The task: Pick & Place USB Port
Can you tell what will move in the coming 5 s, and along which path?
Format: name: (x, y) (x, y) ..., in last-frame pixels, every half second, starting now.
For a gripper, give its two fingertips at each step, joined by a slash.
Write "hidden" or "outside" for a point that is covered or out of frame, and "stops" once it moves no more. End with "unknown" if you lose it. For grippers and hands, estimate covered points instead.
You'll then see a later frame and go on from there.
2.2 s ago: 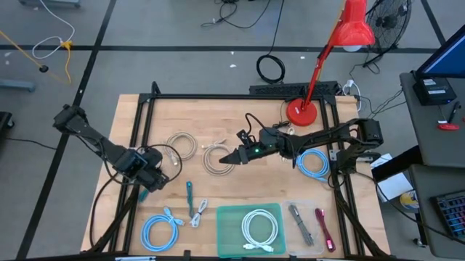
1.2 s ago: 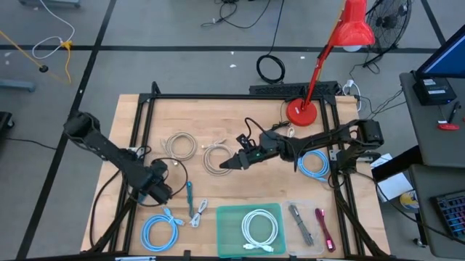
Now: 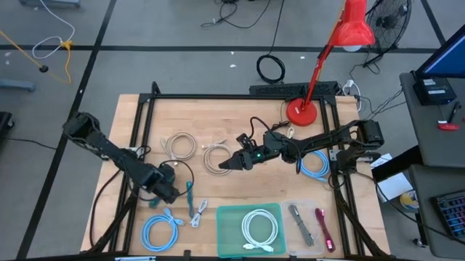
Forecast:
teal USB cable bundle: (161, 190) (176, 186) (193, 165) (201, 155) (209, 145) (212, 149) (216, 145) (215, 147) (238, 161) (265, 181) (290, 209)
robot's left gripper: (162, 189)/(163, 189) (179, 184)/(179, 185) (196, 162)/(196, 162) (208, 155)/(208, 155) (212, 144)/(212, 144) (215, 146)/(215, 146) (218, 142)/(218, 142) (216, 144)/(216, 145) (190, 130)/(189, 132) (184, 137)/(185, 140) (202, 173)/(203, 176)
robot's right gripper: (219, 166)/(219, 166) (220, 168)/(219, 168) (219, 163)/(218, 162) (214, 154)/(214, 152) (214, 156)/(214, 154) (214, 155)/(214, 153) (214, 158)/(214, 156) (214, 161)/(214, 160) (223, 168)/(223, 168) (275, 203)/(275, 203) (297, 234)/(297, 234)

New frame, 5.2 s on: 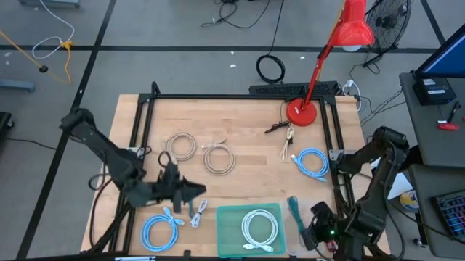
teal USB cable bundle: (299, 220) (299, 221) (298, 223) (297, 224) (294, 226) (292, 228) stops
robot's left gripper: (206, 188)/(207, 191) (198, 201)/(198, 204) (195, 201)/(195, 204) (195, 200)/(195, 203) (195, 200)/(195, 203) (195, 200)/(195, 203) (195, 200)/(195, 204) (196, 197)/(196, 201) (197, 162)/(198, 165) (172, 145)/(176, 148) (162, 151)/(169, 154)
robot's right gripper: (301, 231)/(302, 231) (298, 236)/(299, 235) (301, 234)/(302, 234) (300, 236)/(301, 236) (298, 237)/(299, 237) (297, 239)/(299, 238) (292, 237)/(298, 234) (271, 229)/(275, 225) (252, 177)/(255, 174) (245, 154)/(250, 152) (242, 149)/(247, 147)

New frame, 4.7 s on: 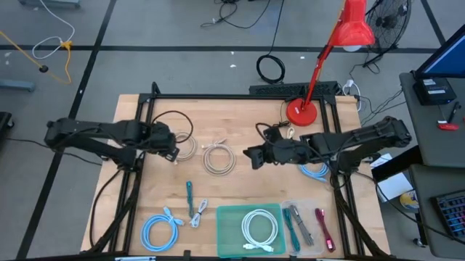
coiled beige cable: (180, 147) (180, 147) (180, 147) (180, 147) (180, 147) (181, 147) (184, 147) (190, 152) (187, 138) (207, 175) (232, 168)
robot's left gripper: (163, 146)/(167, 148) (160, 151)/(171, 156) (162, 153)/(177, 154) (162, 157)/(176, 156) (163, 153)/(177, 151) (163, 158)/(177, 155) (171, 151)/(175, 150) (177, 151)/(177, 151) (175, 138)/(175, 138) (195, 158)/(195, 158) (220, 170)/(220, 171)
robot's right gripper: (243, 150)/(248, 148) (243, 150)/(247, 148) (243, 161)/(247, 157) (247, 165)/(250, 160) (248, 168)/(250, 163) (248, 171)/(250, 166) (248, 171)/(250, 166) (248, 171)/(250, 166) (250, 170)/(252, 165) (270, 155)/(274, 151) (274, 144)/(279, 141)

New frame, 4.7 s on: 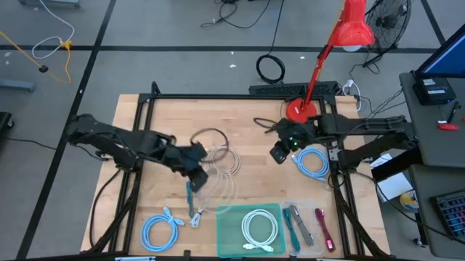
coiled beige cable: (215, 190) (240, 156) (247, 139) (240, 140) (239, 142) (238, 144) (237, 147) (238, 149) (234, 152) stops
robot's left gripper: (207, 175)/(207, 175) (225, 144)/(226, 144) (228, 135)/(228, 135) (222, 137)/(222, 137) (223, 137)/(223, 137) (222, 138)/(222, 138) (224, 143)/(224, 143) (226, 146)/(226, 146) (220, 149)/(221, 149) (223, 147)/(223, 147) (226, 151)/(226, 151)
robot's right gripper: (273, 149)/(277, 145) (268, 141)/(272, 138) (250, 147)/(250, 147) (264, 136)/(258, 137) (261, 135)/(253, 136) (255, 140)/(250, 141) (251, 143)/(249, 145) stops

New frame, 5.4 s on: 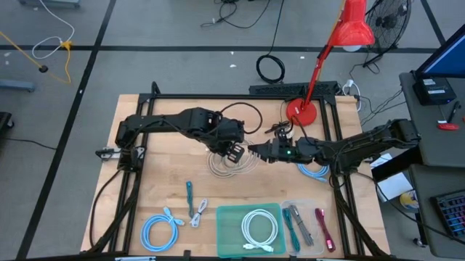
coiled beige cable: (239, 155) (243, 157) (245, 155) (247, 168) (263, 195) (276, 212) (276, 210) (273, 207) (267, 203) (263, 207) (259, 211)
robot's left gripper: (225, 150)/(226, 150) (230, 150)/(230, 151) (230, 142)/(231, 143) (226, 158)/(230, 162) (215, 158)/(218, 164) (214, 157)/(216, 164) (215, 151)/(216, 152) (220, 151)/(220, 151) (247, 170)/(247, 170) (254, 175)/(252, 179) (260, 183)/(253, 193)
robot's right gripper: (248, 146)/(248, 150) (246, 149)/(246, 150) (246, 149)/(246, 149) (245, 161)/(245, 162) (266, 200)/(266, 200) (274, 199)/(274, 198) (271, 196)/(272, 196) (270, 202)/(271, 202) (279, 203)/(279, 202) (281, 204)/(281, 203) (272, 211)/(273, 210)

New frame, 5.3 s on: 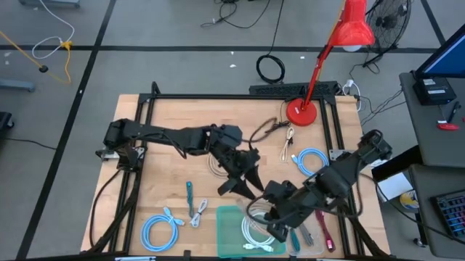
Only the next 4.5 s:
coiled beige cable: (257, 214) (256, 211) (255, 209) (253, 212) (243, 196) (226, 176) (205, 171) (210, 170) (216, 170) (220, 169)
robot's left gripper: (263, 191)/(256, 200) (260, 203)/(253, 213) (259, 202)/(253, 212) (252, 204)/(252, 205) (242, 191)/(242, 192) (219, 160)/(220, 161) (194, 169)/(194, 172) (185, 179)/(184, 182) (194, 170)/(193, 172) (211, 165)/(210, 166)
robot's right gripper: (265, 218)/(266, 217) (263, 214)/(264, 213) (259, 207)/(260, 207) (257, 208)/(258, 206) (251, 193)/(254, 188) (250, 161)/(254, 155) (255, 150)/(259, 143) (235, 167)/(229, 160) (243, 179)/(232, 170) (229, 183)/(224, 172)

